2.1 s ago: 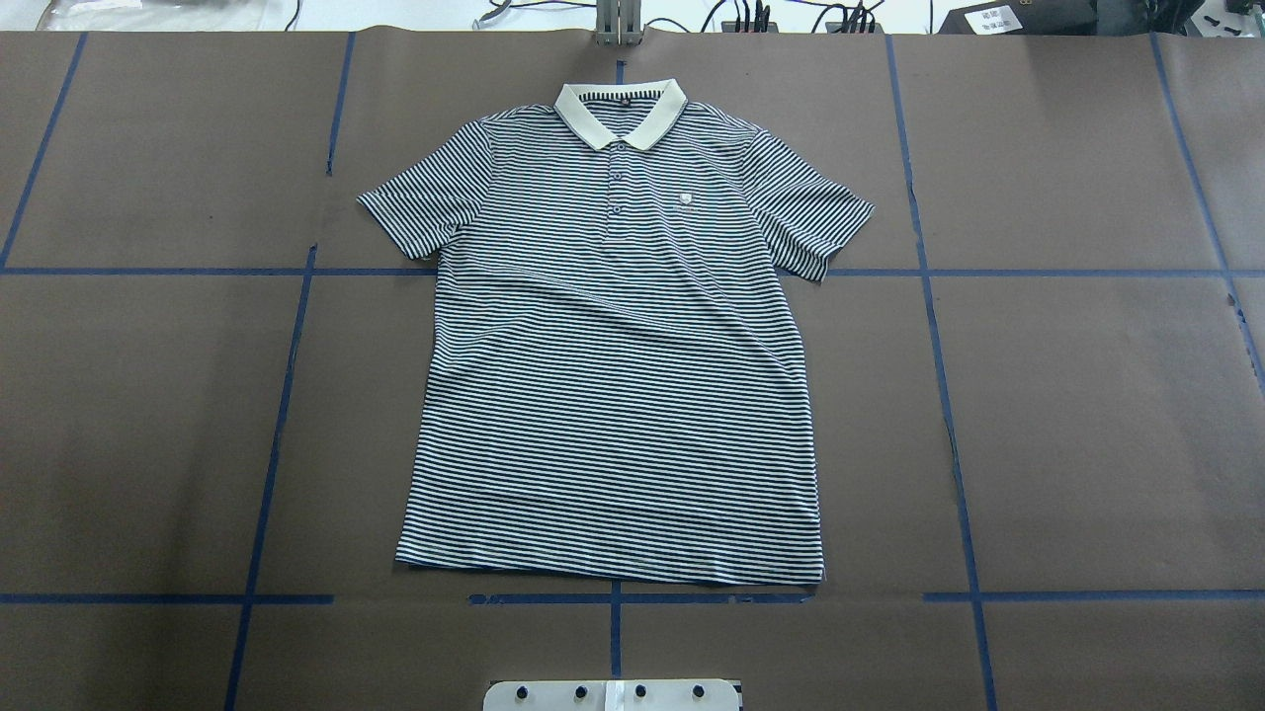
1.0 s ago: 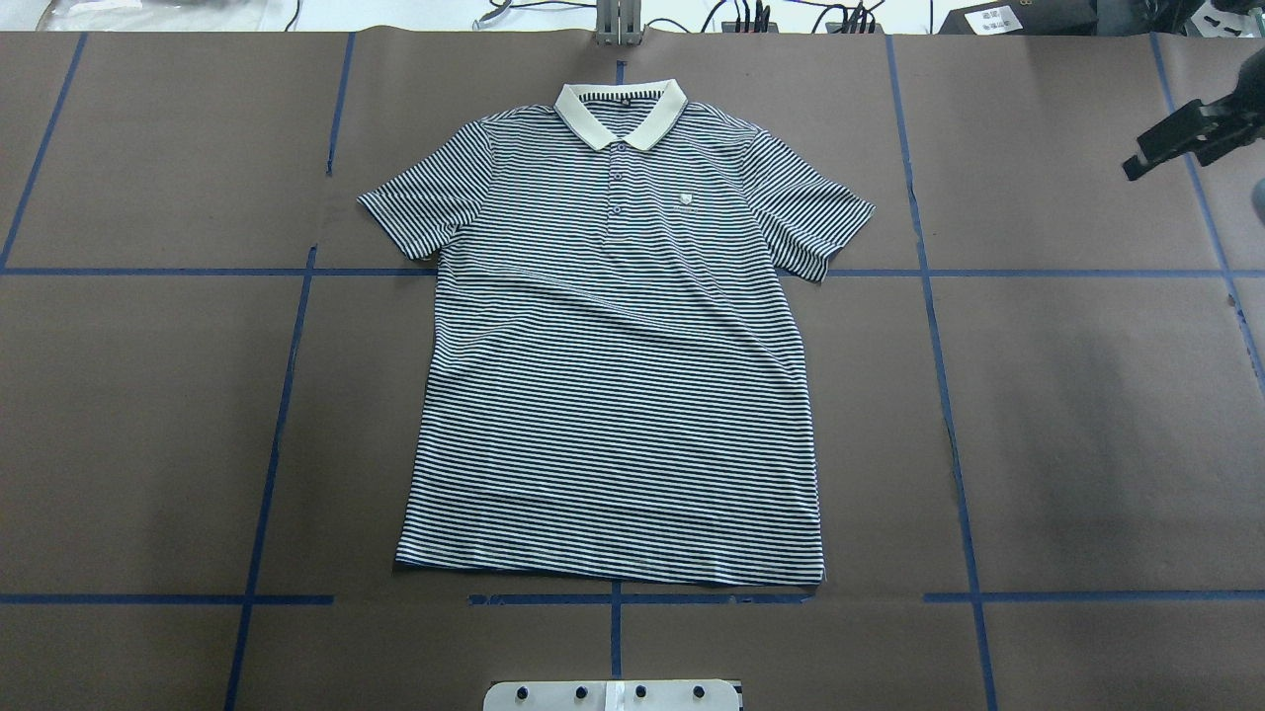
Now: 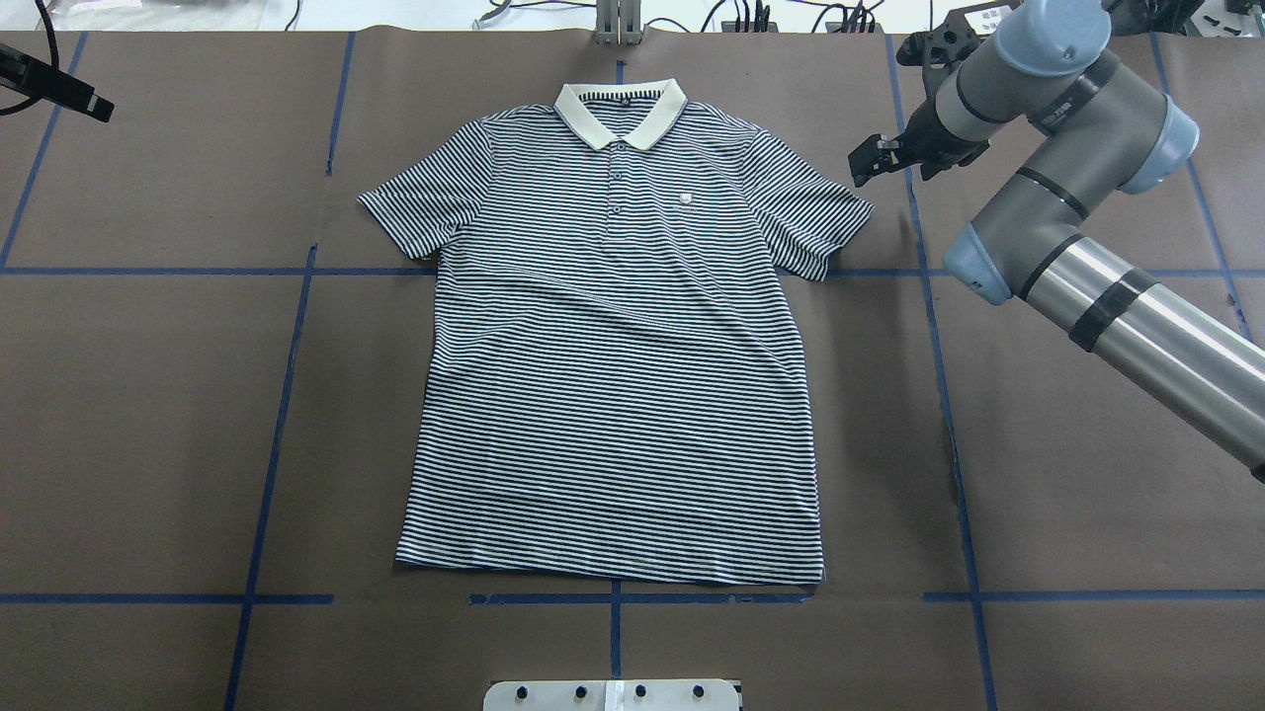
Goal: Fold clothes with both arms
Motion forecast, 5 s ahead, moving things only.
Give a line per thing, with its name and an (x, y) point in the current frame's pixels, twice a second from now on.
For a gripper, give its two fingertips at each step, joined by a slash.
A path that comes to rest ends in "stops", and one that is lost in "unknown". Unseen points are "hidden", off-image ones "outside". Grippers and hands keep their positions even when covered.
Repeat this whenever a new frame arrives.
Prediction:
robot's left gripper: (40, 87)/(106, 113) (42, 84)/(109, 109) (44, 81)/(111, 106) (45, 78)/(112, 104) (45, 78)/(112, 104) (45, 78)/(112, 103) (44, 81)/(110, 107) (42, 85)/(108, 110) (44, 82)/(110, 107) (75, 76)/(145, 99) (235, 148)/(308, 147)
robot's right gripper: (858, 180)/(920, 174) (840, 202)/(901, 194) (838, 221)/(894, 213) (839, 223)/(887, 215) (849, 217)/(861, 215) (834, 203)/(835, 203) (773, 210)/(774, 210) (700, 174)/(701, 174) (688, 166)/(694, 165) (657, 162)/(704, 163) (674, 150)/(748, 161)

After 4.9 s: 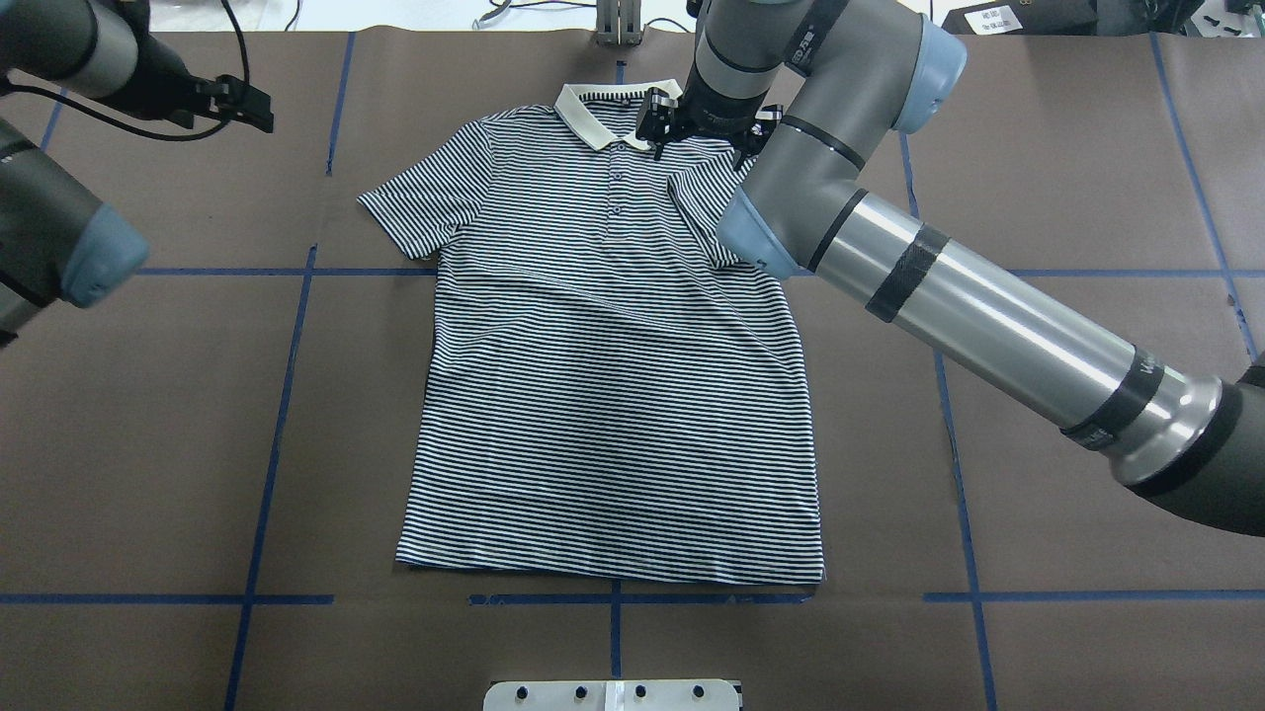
robot's left gripper: (197, 122)/(270, 127) (297, 201)/(365, 191) (330, 200)/(396, 190) (337, 193)/(401, 184) (340, 192)/(399, 183) (347, 191)/(396, 184) (353, 197)/(399, 190) (366, 197)/(394, 193) (400, 180)/(402, 180) (483, 163)/(484, 162) (541, 149)/(542, 149)
robot's right gripper: (660, 155)/(731, 163) (704, 145)/(777, 159) (707, 144)/(780, 157) (712, 144)/(784, 156) (726, 135)/(799, 147) (732, 134)/(804, 146) (734, 135)/(806, 147) (736, 136)/(807, 148) (739, 139)/(811, 150) (755, 149)/(825, 159) (762, 151)/(832, 161)

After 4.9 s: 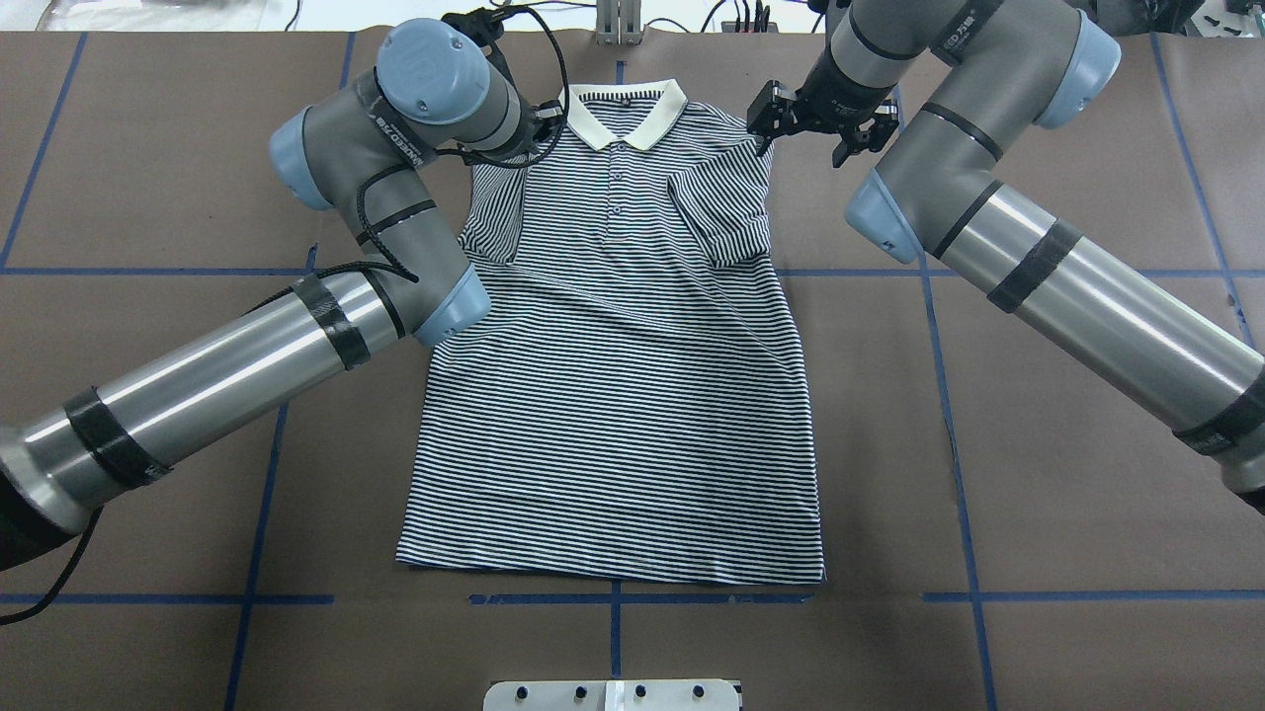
robot's left gripper: (531, 149)/(532, 148) (550, 163)/(571, 155) (515, 192)/(579, 173) (407, 243)/(480, 242) (343, 257)/(421, 263) (347, 256)/(426, 261) (348, 257)/(426, 262) (347, 258)/(425, 263) (348, 259)/(425, 264) (351, 269)/(429, 270) (393, 417)/(469, 394)
robot's right gripper: (760, 150)/(830, 160) (766, 153)/(835, 162) (782, 179)/(852, 188) (819, 317)/(891, 331) (788, 486)/(861, 505) (783, 545)/(856, 562) (783, 555)/(847, 570) (790, 560)/(836, 570) (807, 563)/(816, 565) (793, 554)/(795, 554) (785, 531)/(786, 531)

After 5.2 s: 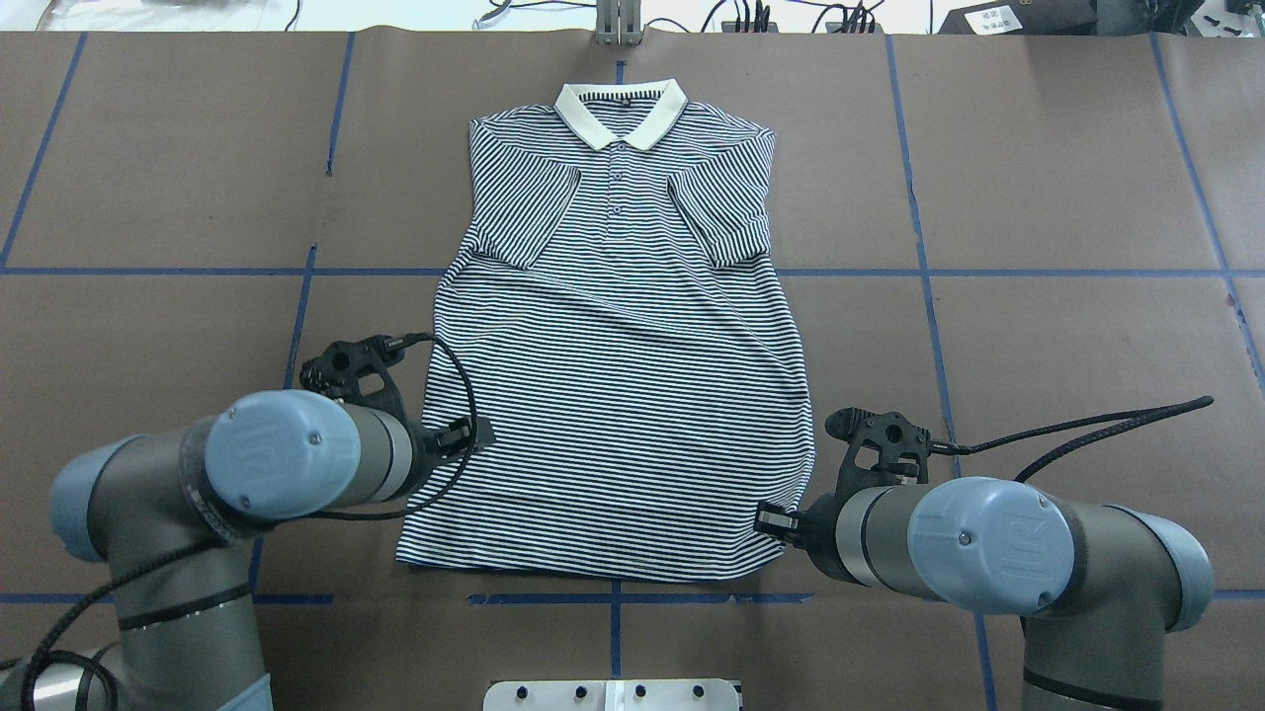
striped polo shirt: (615, 348) (615, 348) (615, 348) (615, 348) (615, 348) (614, 349) (611, 384) (607, 446) (599, 436) (602, 385) (599, 356)
robot's left gripper: (399, 472)/(474, 444) (380, 550)/(452, 515) (370, 557)/(438, 525) (391, 552)/(424, 536) (413, 544)/(414, 544) (404, 549)/(405, 549) (388, 605)/(389, 604) outside (375, 611)/(377, 610) (376, 439)/(378, 439) (380, 333)/(381, 333)
robot's right gripper: (782, 529)/(784, 529) (779, 524)/(781, 524) (778, 522)/(780, 522) (779, 517)/(781, 517) (781, 516)/(783, 517) (781, 530)/(782, 530) (807, 591)/(809, 591) (858, 644)/(859, 644) (814, 531)/(815, 531) (806, 370)/(807, 370) (788, 282)/(790, 282)

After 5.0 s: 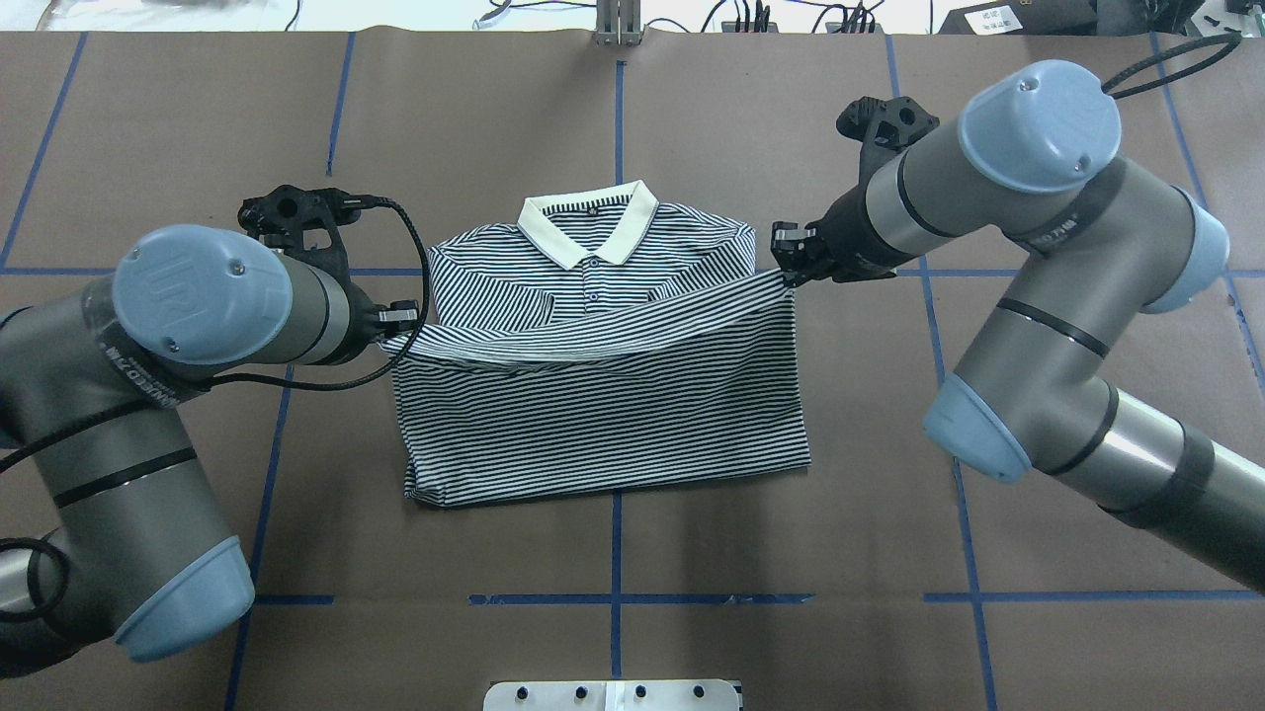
striped polo shirt: (599, 355) (597, 341) (597, 334) stops
robot's left gripper: (380, 332)/(381, 332) (380, 285)/(381, 285) (383, 265)/(384, 265) (392, 243)/(394, 242) (394, 241)/(396, 241) (399, 238)/(400, 238) (388, 242)/(417, 237) (368, 239)/(440, 226) (381, 237)/(455, 224) (387, 234)/(461, 221) (390, 232)/(464, 218)
robot's right gripper: (788, 280)/(789, 280) (776, 223)/(777, 223) (771, 204)/(773, 204) (761, 193)/(762, 194) (763, 194)/(764, 195) (758, 194)/(760, 194) (744, 200)/(784, 210) (735, 194)/(799, 214) (749, 271)/(816, 298) (749, 361)/(816, 385) (750, 383)/(817, 405)

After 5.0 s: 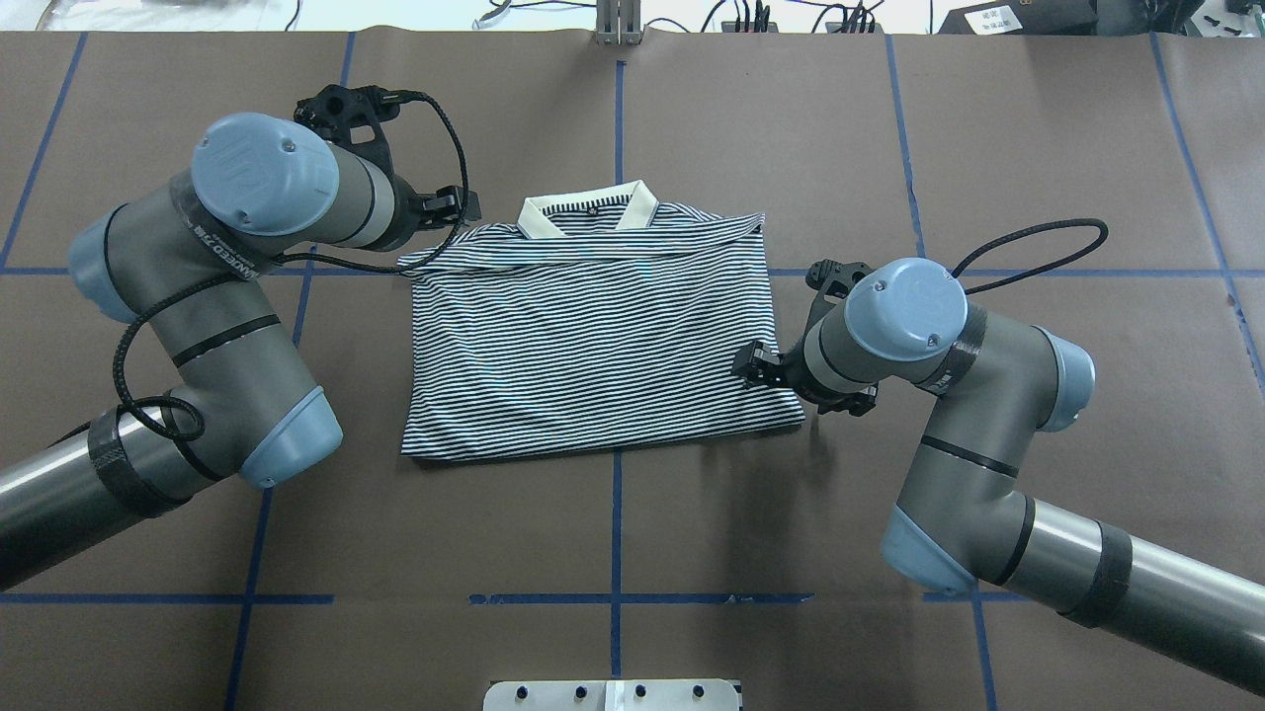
striped polo shirt: (597, 330) (597, 330) (598, 330) (623, 353) (679, 408) (730, 460) (751, 491) stops
robot's left gripper: (390, 232)/(464, 218) (390, 231)/(465, 217) (390, 231)/(465, 217) (393, 229)/(468, 215) (395, 227)/(471, 213) (400, 227)/(476, 213) (420, 272)/(496, 258) (477, 455)/(551, 423) (506, 602)/(575, 559) (506, 593)/(573, 550) (509, 581)/(570, 542)
robot's right gripper: (750, 384)/(817, 405) (756, 393)/(803, 408) (779, 403)/(781, 404) (796, 420)/(798, 421) (864, 521)/(866, 522) (940, 620)/(942, 621) (899, 609)/(954, 619) (838, 499)/(918, 521) (822, 419)/(899, 448) (824, 409)/(901, 439) (825, 407)/(902, 437)

